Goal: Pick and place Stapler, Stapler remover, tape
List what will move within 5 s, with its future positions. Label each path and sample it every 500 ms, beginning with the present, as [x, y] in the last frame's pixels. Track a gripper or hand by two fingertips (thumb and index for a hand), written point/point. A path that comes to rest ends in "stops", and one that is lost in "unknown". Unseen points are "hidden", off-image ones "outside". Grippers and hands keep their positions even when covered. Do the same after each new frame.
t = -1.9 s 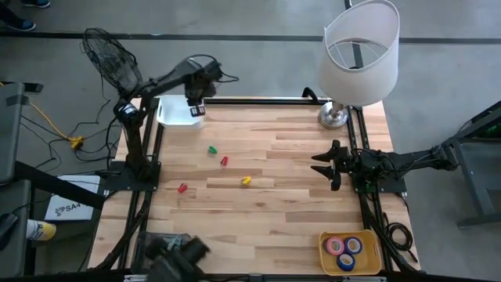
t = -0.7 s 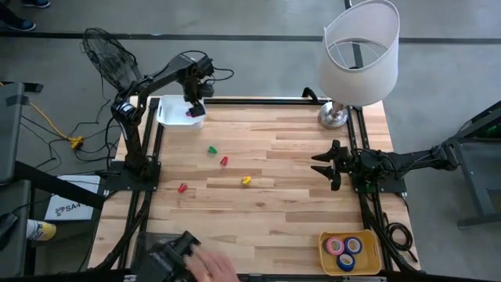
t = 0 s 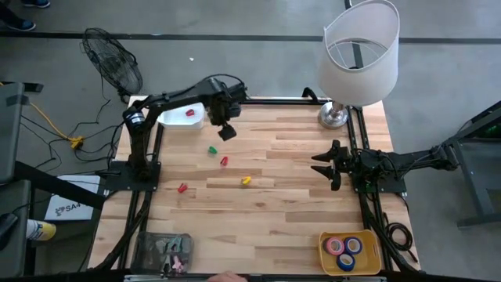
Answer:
human hand: outside outside outside outside outside outside outside outside outside [164, 279]/[152, 270] [159, 261]/[149, 254]
robot's left gripper: [219, 125]/[225, 135] [191, 145]/[199, 156] [176, 169]/[186, 178] [175, 182]/[185, 190] [178, 181]/[188, 190] [180, 185]/[187, 192] [183, 187]/[186, 189] [192, 163]/[195, 166] [187, 128]/[190, 131] [177, 116]/[181, 118] [180, 116]/[184, 118]

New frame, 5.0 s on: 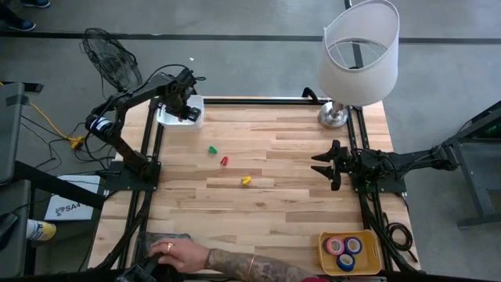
human hand: [159, 261]/[149, 254] [157, 260]/[148, 254] [164, 272]/[155, 264] [197, 280]/[188, 280] outside outside outside outside outside outside [154, 275]/[146, 269]
robot's left gripper: [180, 116]/[184, 118] [176, 111]/[186, 115] [182, 104]/[193, 110] [195, 114]/[205, 121] [208, 132]/[211, 144] [217, 141]/[212, 152] [215, 143]/[209, 153] [213, 146]/[211, 150] [213, 147]/[213, 150] [200, 132]/[202, 134] [180, 121]/[182, 122]

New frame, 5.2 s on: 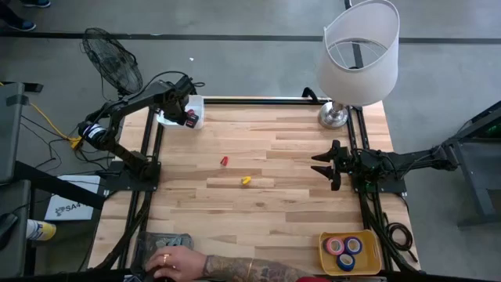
robot's left gripper: [178, 120]/[181, 122] [173, 116]/[182, 120] [177, 116]/[187, 120] [192, 104]/[201, 110] [201, 122]/[209, 128] [206, 134]/[214, 140] [208, 138]/[216, 144] stops

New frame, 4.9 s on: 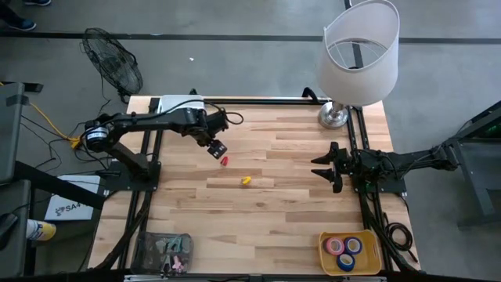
red wire nut: [224, 161] [224, 161] hidden [224, 161] hidden hidden hidden hidden hidden hidden [181, 121]
human hand: outside outside outside outside outside outside outside [180, 277]/[170, 272] [164, 271]/[153, 262] [170, 272]/[155, 264] [186, 274]/[169, 265]
robot's left gripper: [209, 139]/[216, 147] [210, 148]/[218, 157] [219, 155]/[227, 166] [223, 160]/[232, 169] [222, 163]/[226, 167] [220, 166]/[221, 168] [209, 149]/[211, 151] [189, 120]/[191, 122] [181, 117]/[184, 119] [180, 118]/[189, 122] [174, 111]/[186, 116]

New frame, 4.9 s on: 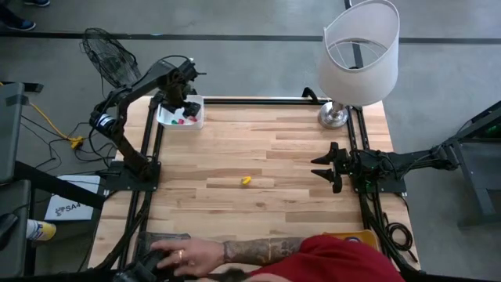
human hand: [175, 273]/[157, 266] [232, 277]/[215, 261] [172, 280]/[158, 280] [188, 280]/[175, 280] [204, 280]/[192, 280] [219, 280]/[208, 272] outside outside outside outside outside
robot's left gripper: [174, 113]/[186, 117] [180, 108]/[191, 114] [190, 110]/[200, 116] [198, 116]/[208, 123] [209, 119]/[217, 127] [214, 125]/[221, 134] [217, 126]/[222, 135] [221, 125]/[227, 135] [230, 141]/[237, 154] [238, 163]/[244, 176] [244, 172]/[250, 185]

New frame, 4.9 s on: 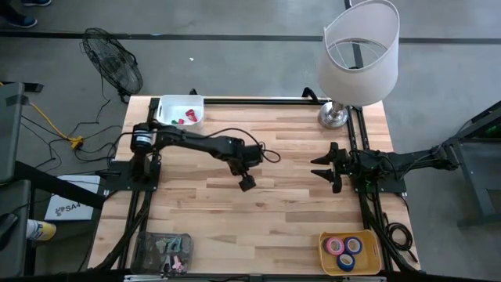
human hand: outside outside outside outside outside [174, 277]/[164, 259] [180, 271]/[166, 254] [185, 264]/[168, 249] [191, 258]/[170, 244] [192, 269]/[168, 257] [193, 279]/[167, 266]
robot's left gripper: [243, 171]/[249, 184] [242, 174]/[248, 187] [241, 176]/[243, 182] [236, 168]/[237, 170] [214, 136]/[216, 138] [188, 114]/[190, 116] [178, 108]/[180, 109] [179, 108]/[183, 110] [177, 109]/[187, 113] [179, 101]/[188, 107] [197, 99]/[205, 108]

